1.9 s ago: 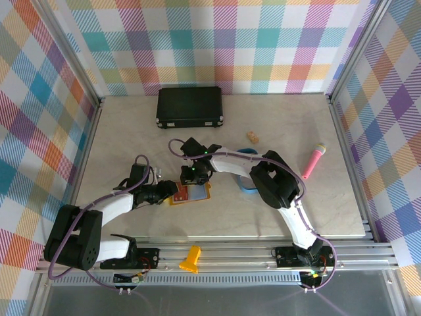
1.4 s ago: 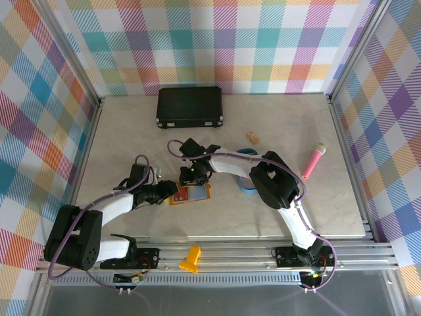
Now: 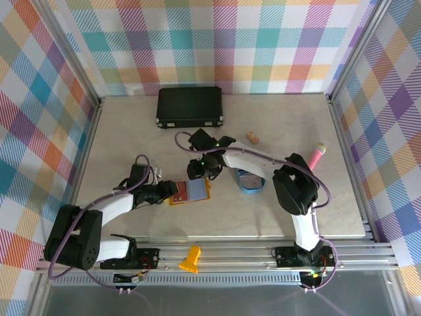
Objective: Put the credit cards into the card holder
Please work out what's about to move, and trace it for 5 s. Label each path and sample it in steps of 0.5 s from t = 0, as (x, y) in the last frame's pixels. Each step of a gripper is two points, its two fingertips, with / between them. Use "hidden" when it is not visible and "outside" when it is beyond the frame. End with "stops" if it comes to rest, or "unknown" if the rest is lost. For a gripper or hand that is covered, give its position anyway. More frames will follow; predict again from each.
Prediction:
robot's left gripper: (172, 194)/(178, 190) (173, 193)/(179, 189) (173, 192)/(179, 189) (173, 192)/(179, 189) (173, 193)/(179, 189) (171, 192)/(177, 188) (170, 191)/(176, 187) (170, 194)/(176, 190) (181, 196)/(186, 193) stops
robot's right gripper: (193, 177)/(202, 174) (194, 183)/(203, 180) (192, 184)/(202, 182) (186, 186)/(195, 185) (182, 187)/(189, 187) (181, 186)/(187, 186) (178, 185)/(185, 185) (175, 184)/(182, 184) (175, 185)/(182, 185) (175, 185)/(182, 185) (177, 178)/(185, 179)

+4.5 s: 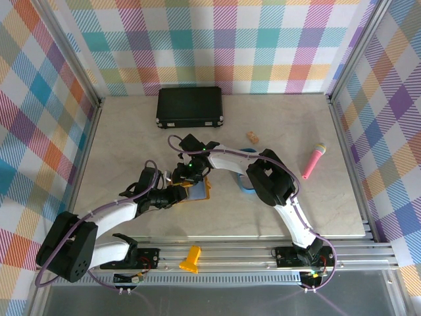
robot's left gripper: (181, 198)/(187, 195) (181, 198)/(187, 195) (181, 198)/(186, 195) (180, 197)/(186, 194) (175, 193)/(182, 190) (175, 190)/(182, 188) (192, 179)/(202, 182) (200, 174)/(209, 179) stops
robot's right gripper: (175, 185)/(182, 185) (177, 178)/(185, 178) (184, 177)/(193, 177) (178, 182)/(186, 182) (169, 181)/(177, 181) (217, 145)/(226, 141) (251, 166)/(256, 153) (254, 178)/(253, 165) (251, 183)/(248, 171) (248, 178)/(247, 173) (248, 173)/(248, 173)

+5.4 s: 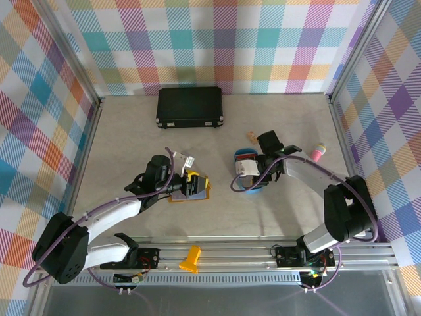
pale pink credit card: (250, 182) (250, 182) (250, 180) (249, 179) (249, 178) (247, 140) (237, 139) (229, 138) (228, 142) (227, 146) (223, 155)
robot's left gripper: (199, 175)/(208, 181) (199, 177)/(208, 183) (199, 178)/(208, 183) (199, 179)/(208, 184) (199, 178)/(208, 183) (209, 162)/(216, 163) (222, 155)/(226, 152) (227, 145)/(227, 145) (225, 148)/(225, 148) (225, 150)/(225, 150) (174, 157)/(180, 149)
robot's right gripper: (253, 182)/(250, 168) (250, 185)/(247, 170) (247, 176)/(246, 169) (248, 172)/(248, 170) (253, 176)/(253, 176) (251, 136)/(251, 136) (238, 132)/(238, 132) (235, 134)/(235, 134) (234, 139)/(235, 140) (233, 143)/(233, 143) (222, 158)/(222, 158)

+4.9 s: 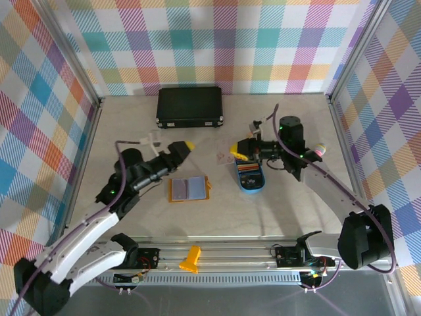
pale pink credit card: (226, 152) (214, 167) (202, 181) (194, 190) (193, 188) (191, 187) (191, 188) (191, 188) (189, 188) stops
robot's left gripper: (187, 152)/(193, 145) (174, 193)/(183, 185) (172, 193)/(183, 187) (172, 194)/(182, 189) (172, 196)/(182, 191) (172, 195)/(182, 190) (167, 196)/(178, 191) stops
robot's right gripper: (230, 150)/(230, 151) (203, 181)/(203, 181) (200, 185)/(200, 185) (197, 185)/(197, 185) (195, 186)/(196, 186) (194, 185)/(194, 185) (194, 186)/(194, 186) (194, 186)/(194, 186) (192, 185)/(192, 186) (193, 185)/(193, 185) (195, 183)/(195, 183)

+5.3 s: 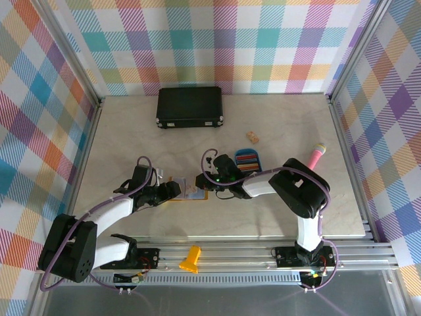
pale pink credit card: (189, 186) (188, 186) (187, 187) (185, 188) (184, 188) stops
robot's right gripper: (196, 182)/(196, 182) (194, 183)/(194, 183) (193, 187)/(193, 187) (191, 188)/(191, 188) (187, 187)/(188, 187) (186, 189)/(191, 190) (186, 180)/(193, 180) (189, 187)/(195, 187) (187, 187)/(193, 186) stops

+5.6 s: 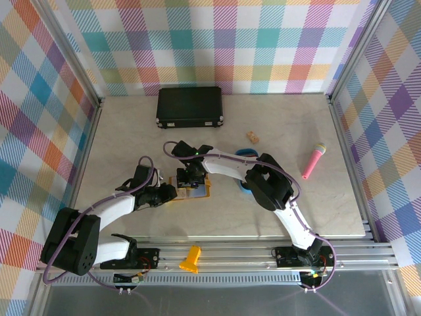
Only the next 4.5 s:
orange card holder with clear sleeves: (189, 187) (189, 186) (189, 186) (189, 186) (189, 186) (193, 185) (188, 187) (170, 192) (176, 191) (205, 186)
pale pink credit card: (179, 188) (178, 187) (178, 187) (178, 187) (179, 187) (185, 187) (182, 188) (163, 194) (170, 193) (200, 187)
robot's left gripper: (171, 196)/(175, 194) (171, 195)/(176, 193) (161, 192)/(173, 186) (159, 196)/(172, 189) (159, 196)/(172, 189) (168, 189)/(176, 184) (170, 190)/(178, 185) (167, 191)/(174, 187) (165, 194)/(172, 190) (181, 190)/(183, 189)
robot's right gripper: (182, 188)/(187, 188) (194, 178)/(204, 178) (203, 172)/(213, 170) (201, 181)/(211, 178) (208, 179)/(209, 179) (213, 174)/(213, 174) (206, 170)/(206, 170) (186, 179)/(187, 179) (194, 177)/(195, 177) (222, 173)/(222, 173)

